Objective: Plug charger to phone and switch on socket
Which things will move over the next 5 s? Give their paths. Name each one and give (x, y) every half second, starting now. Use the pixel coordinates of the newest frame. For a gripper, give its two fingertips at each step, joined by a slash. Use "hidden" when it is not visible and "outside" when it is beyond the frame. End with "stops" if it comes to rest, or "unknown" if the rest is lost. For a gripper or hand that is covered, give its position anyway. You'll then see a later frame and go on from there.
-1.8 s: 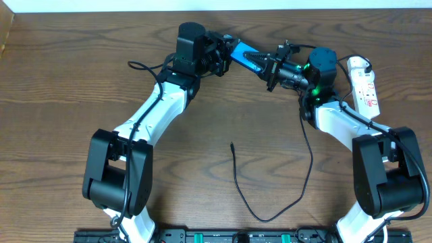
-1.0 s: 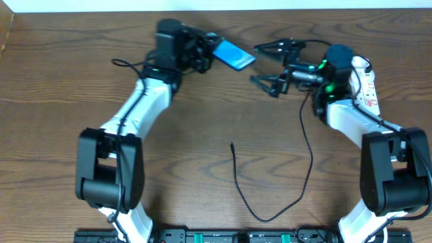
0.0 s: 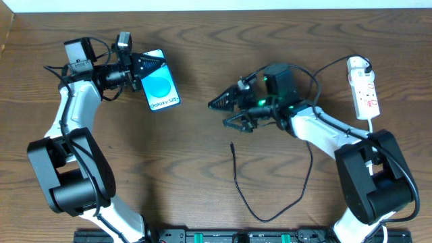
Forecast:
blue-screen smartphone: (158, 80) (156, 80) (156, 80) (156, 80) (156, 80) (156, 80) (151, 66) (148, 47) (150, 37) (159, 37) (163, 38)
black charging cable: (297, 148) (297, 148) (297, 148) (297, 148) (297, 148) (292, 146) (278, 137) (269, 127) (265, 118) (265, 114) (266, 113)
robot's left gripper: (164, 62)/(164, 61) (162, 61)/(162, 61) (162, 61)/(162, 61) (162, 61)/(162, 61) (162, 61)/(162, 61) (162, 61)/(162, 61) (157, 47)/(157, 47) (151, 24)/(151, 23) (149, 13)/(148, 13) (166, 15)/(166, 14) (166, 16)/(166, 16)
robot's right gripper: (210, 106)/(223, 122) (221, 126)/(245, 134) (218, 142)/(248, 142) (222, 151)/(245, 150) (234, 150)/(234, 150) (222, 153)/(222, 153) (183, 138)/(183, 138) (174, 116)/(174, 116) (180, 94)/(180, 94) (184, 88)/(184, 88) (187, 85)/(187, 85)

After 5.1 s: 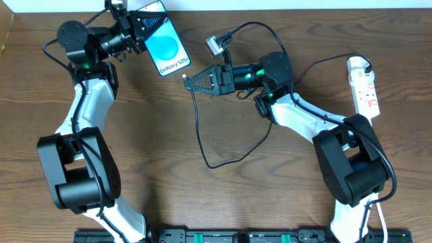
blue-screen smartphone: (163, 38) (172, 41) (172, 42) (172, 42) (172, 43) (172, 44) stops
robot's left gripper: (167, 16)/(167, 16) (175, 20)/(175, 19) (174, 19)/(174, 19) (175, 20)/(175, 20) (175, 21)/(175, 21) (176, 22)/(176, 22) (176, 22)/(176, 22) (177, 23)/(177, 23) (181, 24)/(181, 24) (181, 25)/(181, 24) (183, 27)/(183, 27)

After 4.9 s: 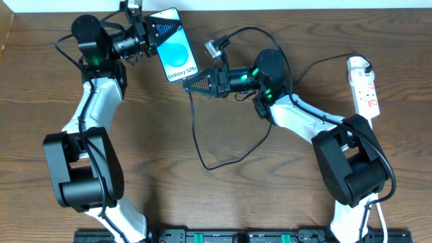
blue-screen smartphone: (173, 45) (178, 53) (173, 54) (171, 55) (182, 59) (208, 72) (218, 88) (227, 104) (233, 112) stops
black charging cable: (265, 115) (265, 118) (263, 119) (263, 119) (266, 121) (273, 126) (277, 133) (281, 140) (284, 144) stops
robot's left gripper: (181, 25)/(181, 25) (188, 32)/(188, 32) (182, 34)/(182, 34) (179, 35)/(179, 34) (194, 38)/(194, 37) (219, 53)/(219, 53) (231, 87)/(232, 87) (238, 100)/(238, 99) (239, 101)/(243, 99) (237, 101)/(249, 95) (231, 99)/(250, 91)
robot's right gripper: (186, 84)/(186, 84) (187, 68)/(189, 77) (210, 55)/(210, 66) (228, 72)/(237, 91) (258, 84)/(280, 101) (280, 89)/(309, 101) (285, 102)/(314, 112) (285, 104)/(315, 113) (286, 106)/(316, 115) stops

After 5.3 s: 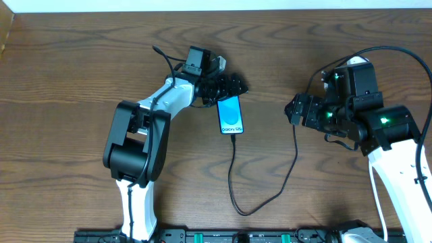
robot's left gripper: (225, 98)/(246, 90) (215, 96)/(238, 88) (194, 91)/(216, 81) (164, 96)/(188, 86) (138, 89)/(170, 79) stops
robot's right gripper: (287, 109)/(317, 118) (287, 109)/(317, 118) (287, 110)/(318, 120) (287, 110)/(320, 120) (289, 110)/(322, 119) (289, 109)/(322, 119) (308, 120)/(342, 127) (353, 69)/(385, 77) (372, 69)/(404, 79) (356, 83)/(383, 90) (349, 81)/(375, 85)

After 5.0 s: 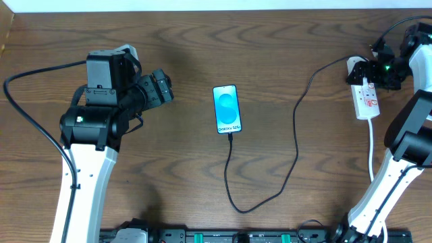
robot's left gripper: (137, 91)/(169, 80) (137, 91)/(169, 80) (137, 91)/(169, 80) (137, 91)/(169, 80) (137, 91)/(169, 80) (137, 91)/(169, 80) (137, 91)/(169, 80) (137, 91)/(169, 80) (137, 91)/(169, 80) (136, 91)/(168, 81) (119, 100)/(150, 93)
robot's right gripper: (349, 81)/(375, 85) (349, 83)/(375, 86) (351, 78)/(379, 81) (345, 81)/(371, 85) (345, 82)/(371, 87) (345, 82)/(369, 87) (358, 74)/(387, 85) (387, 55)/(426, 67) stops

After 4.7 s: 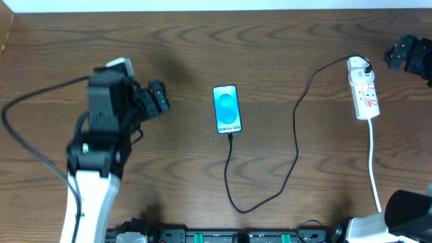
robot's left gripper: (131, 95)/(163, 84) (114, 111)/(146, 110) (122, 137)/(152, 131) (121, 139)/(153, 135) stops
robot's right gripper: (387, 55)/(426, 67) (387, 55)/(426, 68) (387, 55)/(426, 68) (387, 55)/(426, 68) (387, 55)/(426, 68) (387, 55)/(426, 68) (387, 44)/(426, 55) (318, 69)/(353, 66) (309, 127)/(344, 119) (311, 135)/(346, 127) (316, 138)/(353, 132)

